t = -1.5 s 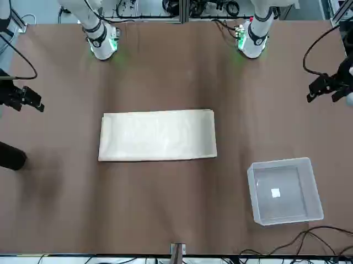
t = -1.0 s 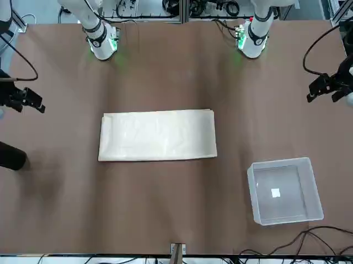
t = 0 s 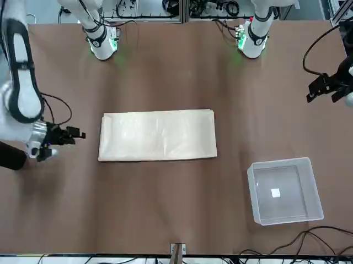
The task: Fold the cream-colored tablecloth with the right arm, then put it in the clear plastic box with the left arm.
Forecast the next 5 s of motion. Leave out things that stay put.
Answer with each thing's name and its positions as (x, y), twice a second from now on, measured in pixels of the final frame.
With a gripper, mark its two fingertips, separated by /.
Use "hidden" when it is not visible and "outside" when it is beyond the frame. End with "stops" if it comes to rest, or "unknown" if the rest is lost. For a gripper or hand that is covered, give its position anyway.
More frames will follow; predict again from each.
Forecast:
left gripper: (85, 134)/(85, 138) (93, 134)/(93, 139) (101, 135)/(100, 139) (104, 135)/(103, 139) (105, 135)/(104, 139) (106, 136)/(105, 140) (106, 137)/(106, 140) (105, 138)/(105, 140) (104, 138)/(103, 140) (104, 137)/(103, 140) (113, 127)/(113, 129)

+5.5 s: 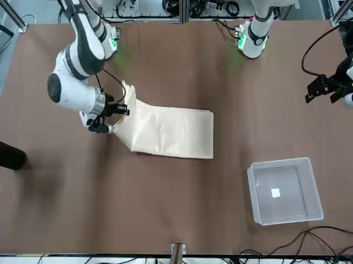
cream-colored tablecloth: (164, 129) (166, 127) (170, 127) (175, 129) (179, 129) (183, 130) (184, 130) (186, 129) (186, 130) stops
left gripper: (130, 112)/(129, 114) (136, 106)/(135, 108) (146, 105)/(145, 108) (159, 108)/(158, 111) (172, 111)/(171, 114) (185, 114)/(184, 117) (192, 115)/(191, 118) (200, 108)/(199, 111) (200, 114)/(199, 117) (202, 118)/(200, 121) (203, 121)/(202, 124)

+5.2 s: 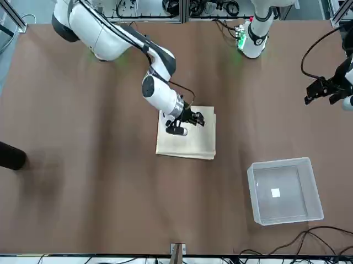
left gripper: (204, 122)/(202, 126) (189, 124)/(187, 131) (151, 134)/(149, 145) (90, 122)/(90, 134) (61, 117)/(61, 128) (56, 121)/(55, 130) (51, 125)/(50, 131) (50, 125)/(48, 131) stops
right gripper: (305, 98)/(307, 104) (296, 98)/(297, 104) (278, 105)/(279, 111) (255, 116)/(255, 121) (238, 122)/(238, 126) (226, 125)/(227, 129) (215, 127)/(215, 131) (208, 132)/(210, 135) (205, 136)/(208, 138) (204, 138)/(207, 140) (204, 140)/(207, 141)

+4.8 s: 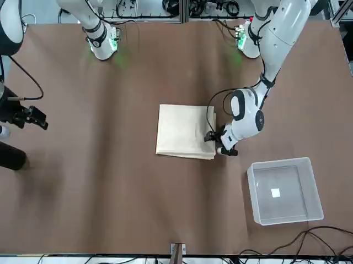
cream-colored tablecloth: (186, 132) (185, 132) (186, 133) (190, 134) (190, 134) (188, 135) (183, 134) (175, 134) (172, 130) (182, 131) (185, 132)
right gripper: (204, 139)/(207, 140) (205, 140)/(206, 142) (206, 142)/(207, 143) (208, 141)/(210, 143) (209, 140)/(210, 142) (203, 140)/(205, 142) (194, 137)/(196, 140) (184, 136)/(185, 138) (180, 130)/(182, 132) (190, 130)/(191, 132) (188, 130)/(190, 132)

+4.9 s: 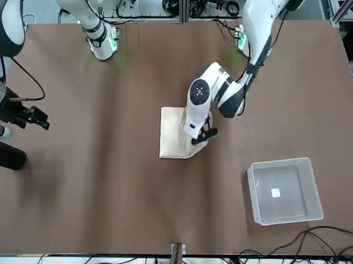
cream-colored tablecloth: (185, 132) (184, 131) (182, 131) (180, 132) (178, 132) (174, 133) (171, 134) (169, 135) stops
right gripper: (190, 130)/(192, 133) (181, 128)/(183, 131) (175, 128)/(176, 131) (169, 130)/(171, 132) (164, 131)/(166, 133) (160, 132)/(162, 134) (155, 132)/(157, 134) (149, 132)/(159, 134) (145, 130)/(160, 130) (144, 132)/(161, 130) (154, 139)/(171, 137)

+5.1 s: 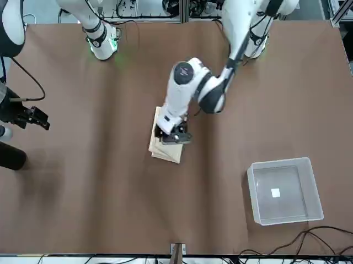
right gripper: (159, 141)/(175, 140) (175, 140)/(181, 135) (183, 139)/(186, 137) (180, 136)/(184, 137) (177, 134)/(181, 137) (174, 133)/(179, 136) (171, 132)/(176, 135) (169, 132)/(175, 135) (169, 134)/(172, 136) stops

